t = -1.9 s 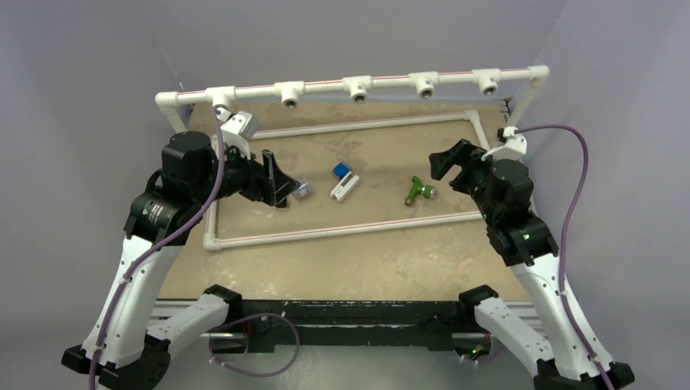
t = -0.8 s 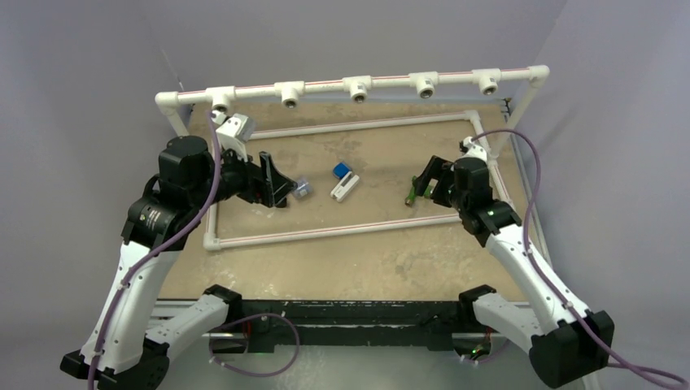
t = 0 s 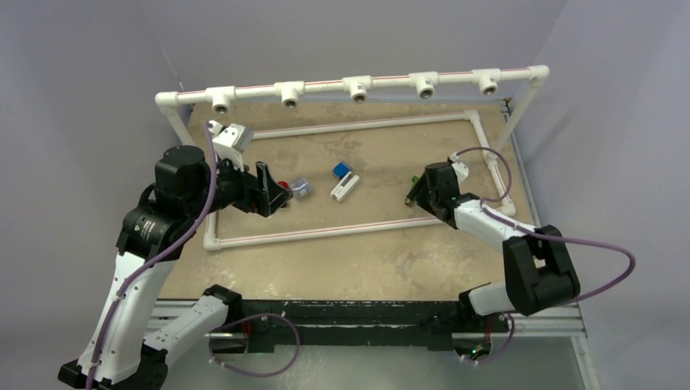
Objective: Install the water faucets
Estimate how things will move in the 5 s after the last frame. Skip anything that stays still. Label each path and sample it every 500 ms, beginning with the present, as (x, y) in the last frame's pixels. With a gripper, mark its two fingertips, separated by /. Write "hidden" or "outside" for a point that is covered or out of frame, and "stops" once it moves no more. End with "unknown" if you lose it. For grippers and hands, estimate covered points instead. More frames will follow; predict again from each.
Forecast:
green faucet: (419, 191) (419, 191) (419, 191) (418, 190) (410, 180) (382, 193) (346, 211) (317, 234) (307, 244) stops
robot's left gripper: (264, 179)/(290, 189) (264, 181)/(290, 191) (265, 184)/(291, 195) (266, 185)/(291, 194) (270, 185)/(294, 193) (277, 188)/(299, 196) (283, 193)/(304, 203) (295, 207)/(312, 218) (304, 220)/(317, 228) (306, 225)/(315, 230) (307, 228)/(314, 232)
robot's right gripper: (412, 193)/(428, 203) (409, 191)/(421, 199) (412, 193)/(416, 195) (413, 191)/(417, 193) (405, 183)/(409, 184) (377, 204)/(380, 201) (346, 227)/(347, 221) (320, 245)/(319, 239) (314, 248)/(312, 241) stops

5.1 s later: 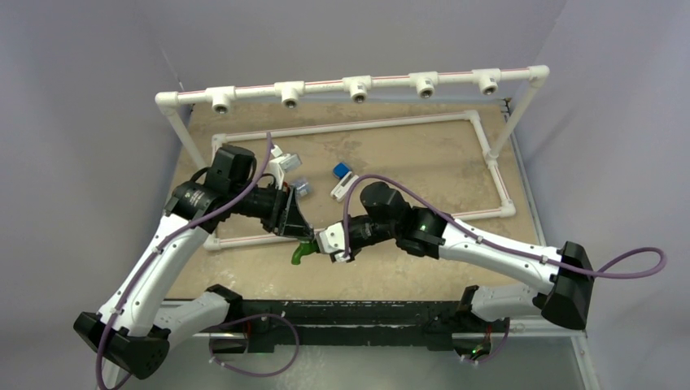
green faucet: (308, 246) (307, 247) (302, 238) (287, 230) (273, 228) (260, 224) (254, 221) (252, 221) (251, 221) (255, 221) (289, 228)
robot's left gripper: (307, 228)/(314, 232) (306, 229)/(313, 233) (295, 222)/(304, 224) (277, 215)/(288, 211) (263, 221)/(274, 211) (249, 216)/(260, 205) (243, 218)/(254, 206) (242, 217)/(253, 205) (240, 218)/(251, 206) (243, 219)/(255, 205) (245, 208)/(266, 188)
robot's right gripper: (315, 249)/(313, 243) (315, 251)/(311, 229) (331, 241)/(335, 216) (320, 238)/(335, 202) (291, 243)/(312, 210) (271, 236)/(288, 210) (256, 242)/(270, 221) (254, 235)/(264, 221) (256, 232)/(261, 225) (263, 232)/(267, 226) (294, 238)/(298, 232)

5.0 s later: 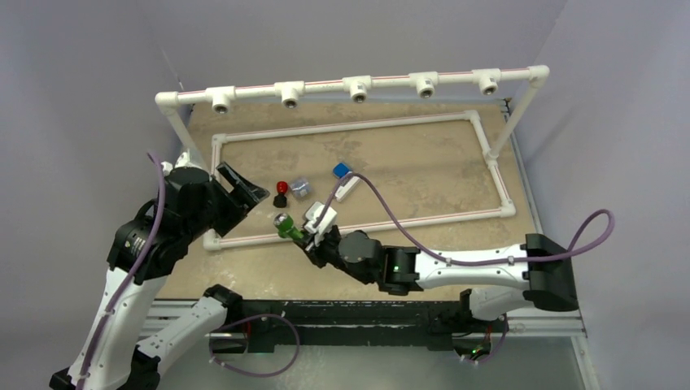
green faucet: (289, 228) (317, 212) (319, 224) (320, 222) (324, 221) (326, 220) (327, 221) (328, 221) (329, 221) (334, 219) (350, 199)
robot's left gripper: (245, 208)/(266, 188) (269, 210)/(290, 204) (297, 223)/(311, 224) (310, 225)/(314, 230) (312, 227)/(313, 231) (313, 227)/(313, 230) (313, 228)/(313, 231) (314, 228)/(315, 230) (314, 228)/(315, 230) (314, 223)/(316, 230) (306, 167)/(318, 177)
robot's right gripper: (294, 238)/(299, 232) (323, 221)/(327, 216) (329, 231)/(329, 226) (328, 228)/(328, 224) (331, 227)/(331, 223) (334, 226)/(333, 222) (332, 229)/(333, 214) (329, 233)/(330, 221) (329, 228)/(330, 226) (335, 226)/(336, 223) (354, 207)/(356, 203)

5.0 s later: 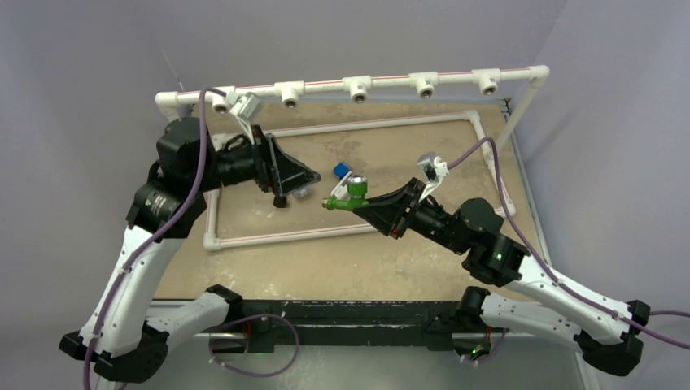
green faucet: (351, 197) (360, 184) (381, 152) (381, 148) (382, 135) (389, 123) (392, 113) (396, 100) (390, 116) (376, 142) (355, 155)
white pipe frame with sockets: (354, 153) (354, 153) (354, 153) (354, 153) (354, 153) (353, 154) (353, 155) (353, 155) (355, 159) (355, 162) (354, 167)
robot's left gripper: (304, 161)/(318, 171) (264, 74)/(293, 79) (239, 51)/(261, 52) (217, 51)/(230, 50) (222, 73)/(230, 72) (225, 72)/(231, 71) (232, 78)/(236, 77) (246, 88)/(249, 88) (252, 99)/(257, 98) (254, 100)/(258, 100) (244, 111)/(255, 108)
robot's right gripper: (356, 205)/(358, 202) (363, 191)/(367, 188) (383, 159)/(389, 157) (382, 156)/(388, 155) (383, 142)/(389, 140) (390, 130)/(396, 129) (392, 117)/(397, 117) (396, 105)/(401, 105) (399, 115)/(404, 115) (375, 150)/(380, 149) (357, 163)/(361, 160)

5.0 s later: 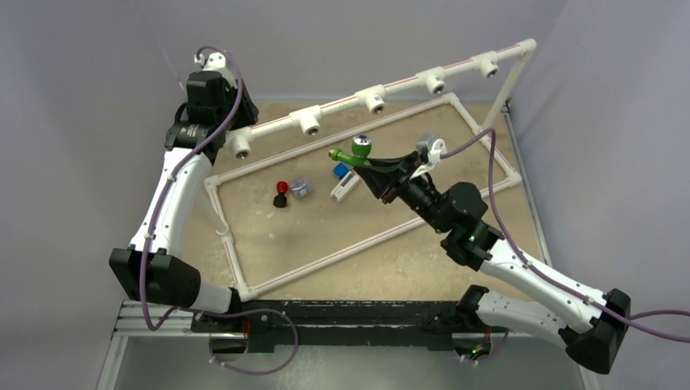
green faucet: (355, 155) (349, 163) (344, 161) (337, 155) (331, 155) (327, 154) (325, 153) (317, 156) (314, 159) (321, 151) (317, 152)
robot's left gripper: (244, 110)/(255, 108) (238, 109)/(254, 105) (247, 94)/(263, 92) (235, 100)/(252, 98) (226, 104)/(243, 100) stops
robot's right gripper: (357, 163)/(361, 160) (351, 168)/(356, 163) (345, 166)/(350, 161) (338, 161)/(344, 156) (332, 160)/(338, 156) (329, 160)/(334, 156) (328, 160)/(334, 156) (322, 164)/(327, 160) (319, 166)/(323, 162) (326, 158)/(331, 154) (323, 157)/(328, 153)

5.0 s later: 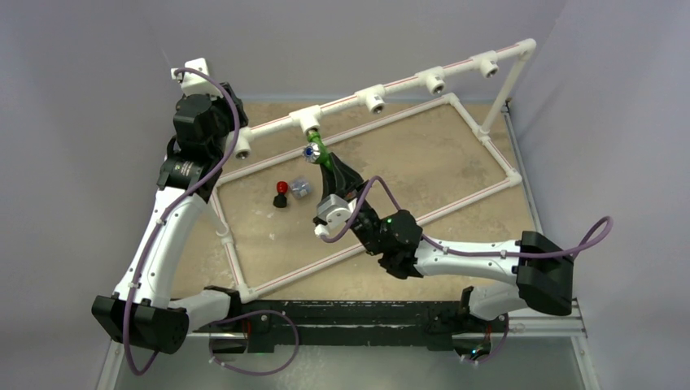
green faucet: (317, 152) (320, 150) (320, 150) (318, 148) (316, 147) (319, 146) stops

